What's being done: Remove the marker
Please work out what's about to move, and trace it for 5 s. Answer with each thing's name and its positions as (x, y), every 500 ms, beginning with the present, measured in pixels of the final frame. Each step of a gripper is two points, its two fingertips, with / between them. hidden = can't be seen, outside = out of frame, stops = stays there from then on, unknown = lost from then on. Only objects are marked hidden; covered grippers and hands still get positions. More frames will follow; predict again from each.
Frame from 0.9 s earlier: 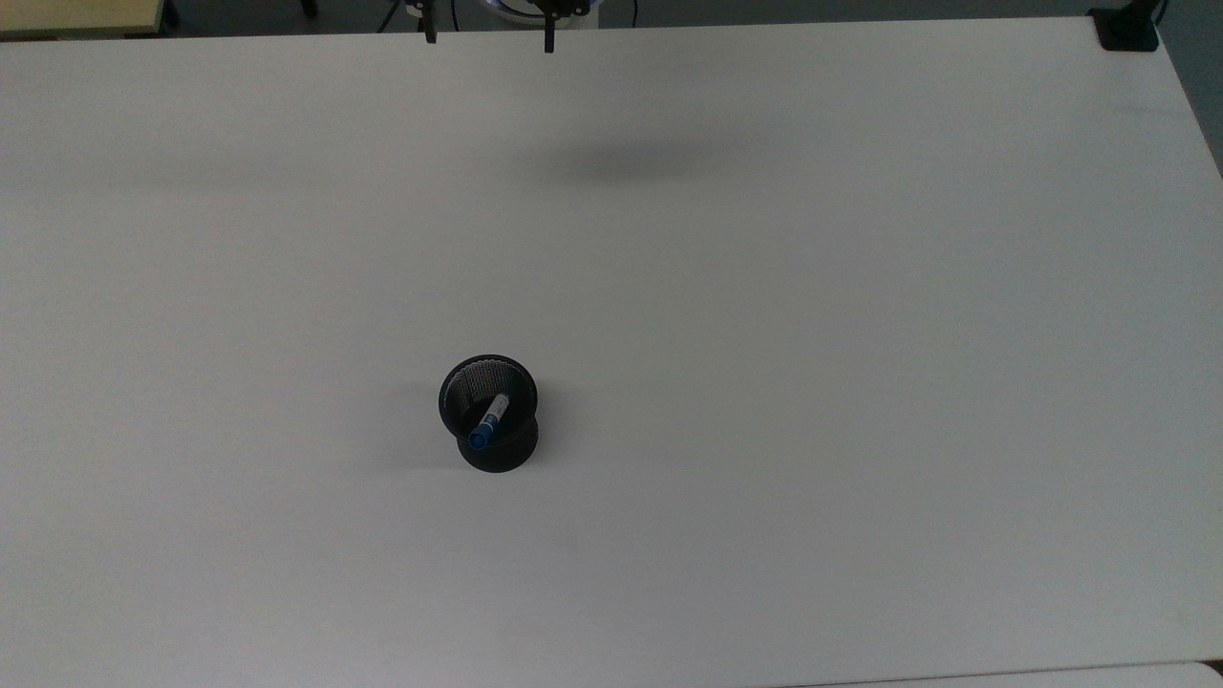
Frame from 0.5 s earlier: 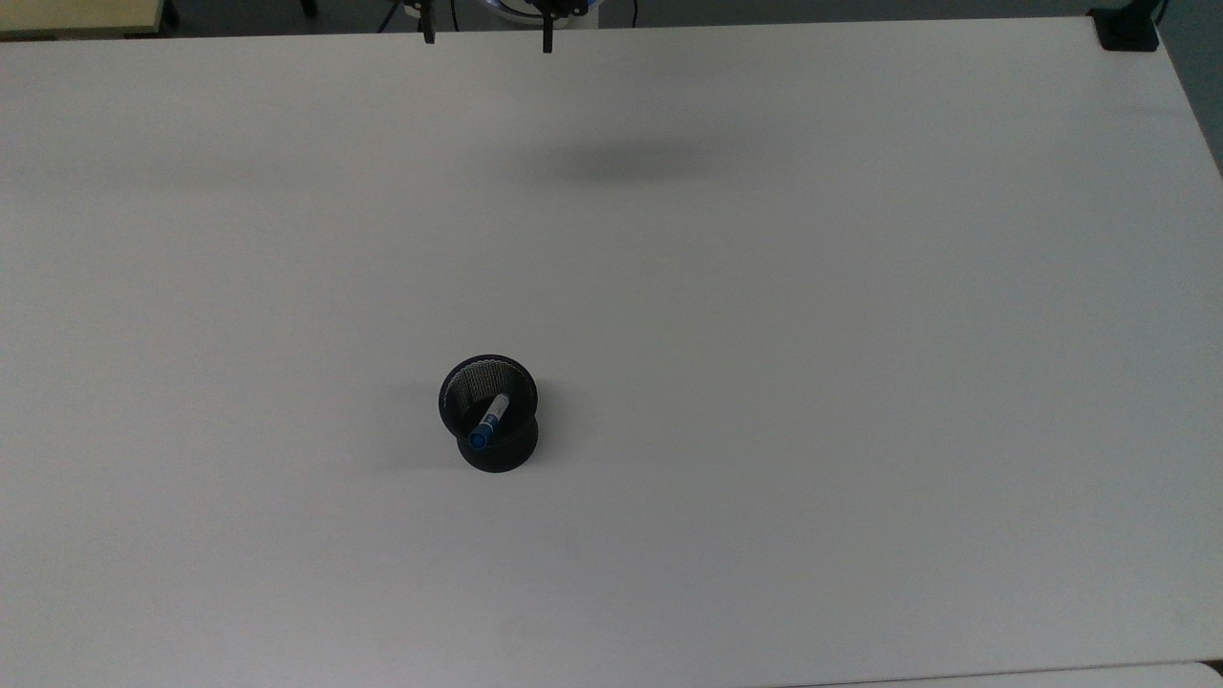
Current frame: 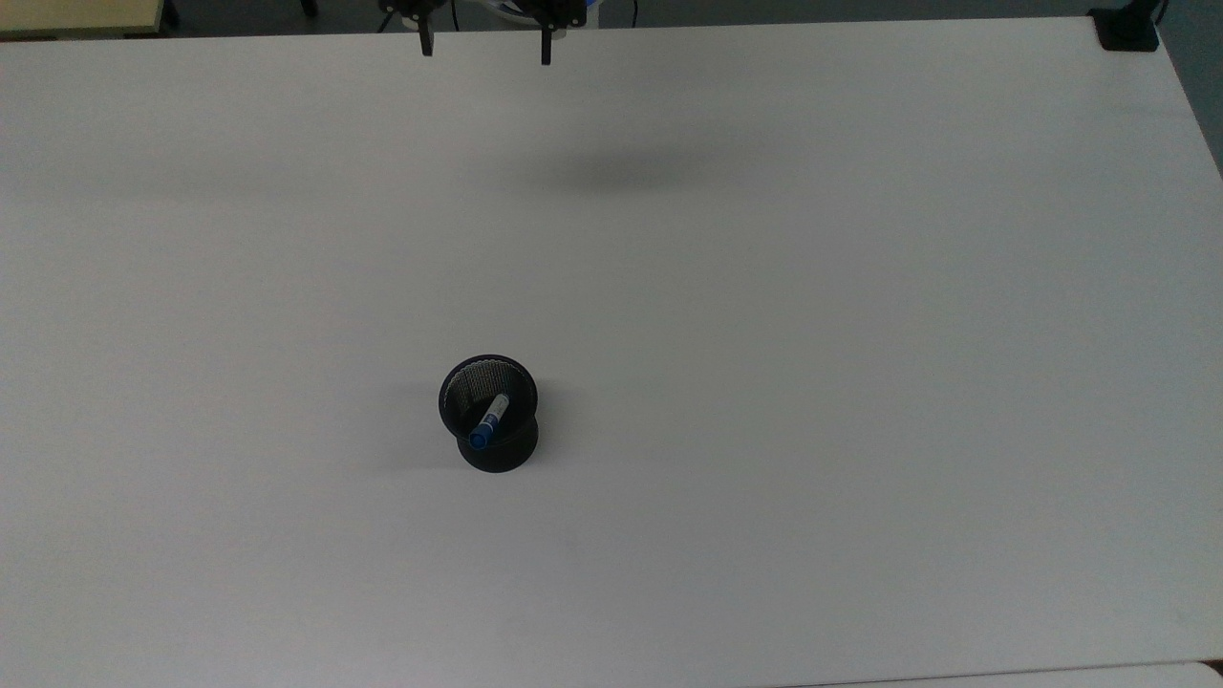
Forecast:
blue and white marker: (491, 420) (491, 420) (491, 420) (491, 420) (491, 420) (476, 409) (514, 330) (644, 316) (650, 368) (637, 380) (634, 380)
gripper: (434, 54)/(541, 62) (403, 204)/(511, 211) (405, 336)/(500, 347) (423, 421)/(493, 434) (457, 440)/(493, 448) (460, 449)/(479, 453) (450, 359)/(472, 364) (644, 359)/(664, 359) (652, 384)/(679, 384) (622, 347)/(716, 348) (541, 178)/(642, 187)

